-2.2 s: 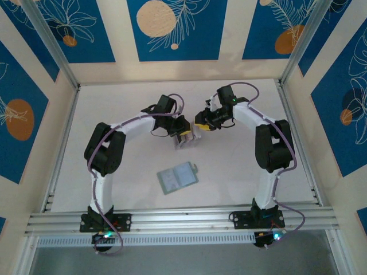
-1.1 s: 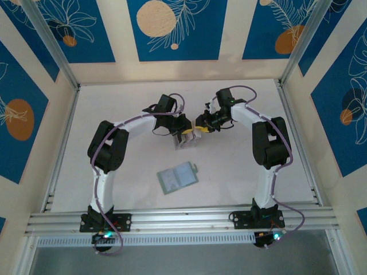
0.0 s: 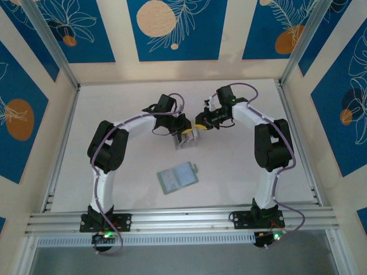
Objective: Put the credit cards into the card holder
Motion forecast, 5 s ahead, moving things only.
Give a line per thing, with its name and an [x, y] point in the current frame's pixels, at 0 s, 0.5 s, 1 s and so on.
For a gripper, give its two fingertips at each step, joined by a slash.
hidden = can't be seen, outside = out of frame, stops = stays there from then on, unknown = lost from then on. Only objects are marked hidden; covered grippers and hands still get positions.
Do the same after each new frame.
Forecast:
green card holder wallet: [178, 178] [178, 178] [178, 178] [178, 178] [178, 178] [178, 178] [178, 178] [178, 178] [178, 178] [181, 177] [186, 177]
pale patterned credit card: [195, 131] [196, 130] [198, 128] [200, 125] [195, 133] [185, 157] [181, 174] [181, 175] [181, 176] [184, 175] [189, 174]
robot's left gripper: [192, 130]/[193, 129] [192, 130]/[193, 129] [192, 130]/[192, 129] [191, 129]/[192, 129] [186, 123]/[187, 123] [163, 164]/[164, 163] [165, 173]/[167, 173] [166, 177]/[168, 176] [167, 177]/[169, 177] [163, 178]/[167, 177] [172, 172]/[175, 171]
robot's right gripper: [194, 125]/[195, 126] [196, 126]/[197, 127] [200, 124]/[201, 124] [204, 123]/[204, 123] [201, 122]/[202, 122] [185, 163]/[185, 163] [182, 173]/[183, 173] [180, 175]/[182, 174] [180, 176]/[181, 175] [189, 174]/[189, 174] [196, 175]/[196, 175]

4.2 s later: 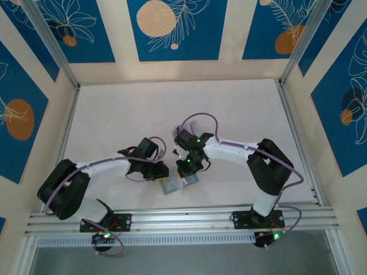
green card holder wallet: [178, 178] [183, 177] [188, 176] [192, 176] [192, 176] [192, 176] [188, 177] [183, 176] stops
pale patterned credit card: [182, 176] [186, 175] [191, 173] [195, 173] [195, 176] [194, 177] [192, 178] [188, 179] stops
robot's left gripper: [166, 177]/[168, 176] [165, 178]/[169, 178] [177, 170]/[179, 170] [181, 173]/[183, 173] [180, 173]/[182, 173] [180, 174]/[182, 174] [176, 173]/[178, 173] [171, 171]/[173, 171] stops
robot's right gripper: [182, 176]/[183, 176] [193, 176]/[194, 176] [198, 169]/[198, 169] [197, 170]/[198, 170] [198, 175]/[198, 175] [197, 175]/[197, 175] [194, 177]/[194, 177] [191, 176]/[191, 176] stops

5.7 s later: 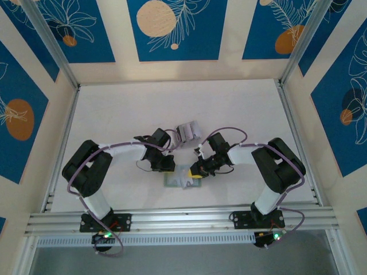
pale patterned credit card: [186, 178] [183, 175] [183, 174] [181, 174] [180, 174] [179, 175] [177, 175] [175, 175] stops
robot's left gripper: [171, 171]/[173, 171] [171, 171]/[173, 171] [171, 171]/[173, 171] [171, 171]/[173, 171] [171, 171]/[173, 171] [167, 172]/[169, 172] [164, 178]/[165, 177] stops
robot's right gripper: [189, 176]/[189, 176] [187, 173]/[187, 173] [187, 172]/[187, 172] [186, 172]/[187, 172] [182, 173]/[183, 174] [180, 173]/[183, 174] [181, 174]/[183, 175] [177, 174]/[178, 174] [178, 174]/[182, 175] [185, 168]/[191, 167] [186, 171]/[192, 170]

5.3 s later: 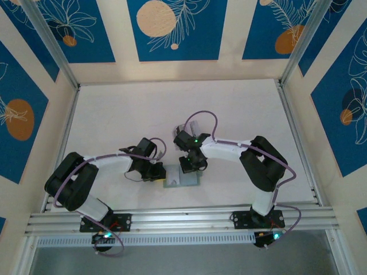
robot's left gripper: [164, 180]/[166, 179] [165, 180]/[166, 180] [166, 180]/[168, 179] [169, 179]/[170, 179] [170, 179]/[171, 179] [170, 179]/[171, 179] [169, 179]/[171, 178] [159, 175]/[161, 174] [166, 153]/[168, 152] [179, 138]/[181, 137] [180, 139]/[182, 138]
robot's right gripper: [189, 170]/[189, 170] [182, 172]/[182, 172] [169, 171]/[176, 170] [175, 173]/[186, 172] [179, 177]/[191, 176] [182, 173]/[190, 172] [172, 174]/[179, 174] [178, 160]/[187, 160] [196, 125]/[204, 127] [193, 128]/[198, 130] [193, 128]/[196, 129]

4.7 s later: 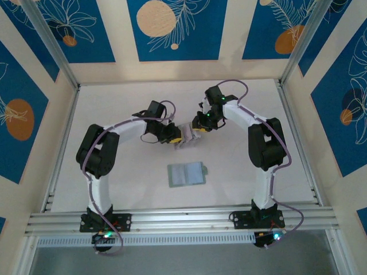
robot's right gripper: [193, 129]/[197, 130] [193, 128]/[195, 128] [191, 127]/[194, 128] [188, 128]/[194, 130] [188, 129]/[194, 130] [188, 129]/[193, 130] stops

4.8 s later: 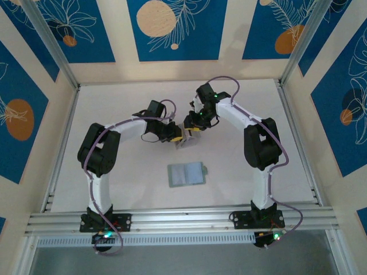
pale patterned credit card: [194, 131] [194, 131] [194, 131] [194, 131] [195, 130] [196, 128] [197, 127] [198, 126] [199, 126] [196, 142] [191, 167]
robot's left gripper: [181, 138]/[183, 137] [181, 138]/[182, 137] [181, 138]/[182, 137] [181, 138]/[182, 137] [181, 138]/[182, 137] [181, 138]/[182, 137] [181, 138]/[182, 137] [181, 138]/[182, 137] [179, 132]/[181, 131] [171, 147]/[173, 147] [173, 169]/[175, 169]
robot's right gripper: [185, 129]/[191, 130] [186, 129]/[191, 130] [187, 129]/[190, 129] [188, 128]/[189, 128] [192, 125]/[192, 125] [197, 124]/[198, 124] [198, 123]/[198, 123] [200, 121]/[200, 121] [202, 120]/[202, 120] [196, 137]/[196, 137] [193, 166]/[193, 166]

